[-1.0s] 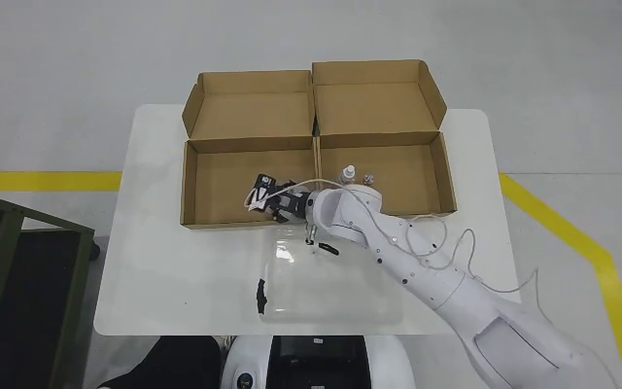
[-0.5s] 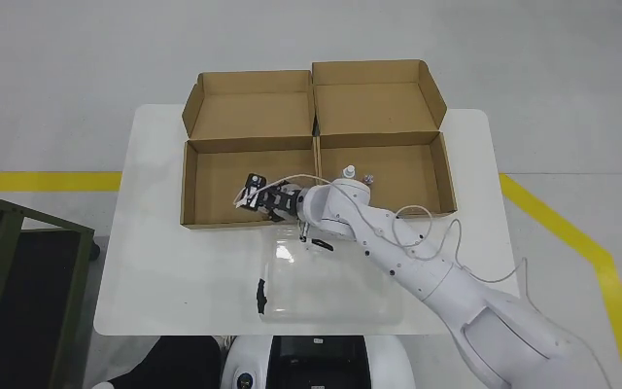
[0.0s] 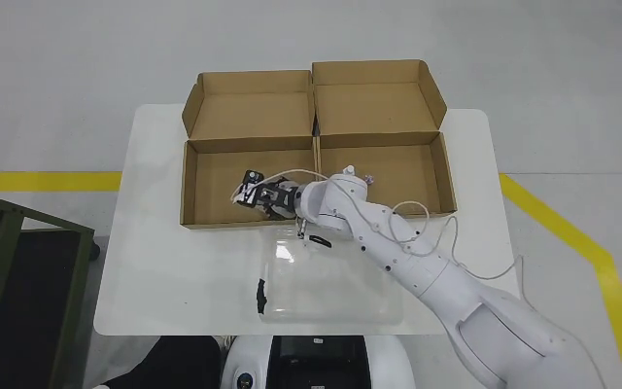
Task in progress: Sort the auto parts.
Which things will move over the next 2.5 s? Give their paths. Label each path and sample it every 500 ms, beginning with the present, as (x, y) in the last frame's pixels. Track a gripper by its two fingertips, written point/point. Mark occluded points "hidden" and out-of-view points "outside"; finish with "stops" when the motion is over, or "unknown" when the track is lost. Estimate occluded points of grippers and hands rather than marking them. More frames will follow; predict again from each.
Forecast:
robot's right gripper: (255, 208)/(264, 184) (239, 214)/(258, 162) (287, 219)/(322, 151) (371, 215)/(425, 163) (413, 239)/(472, 199) (418, 246)/(478, 208)

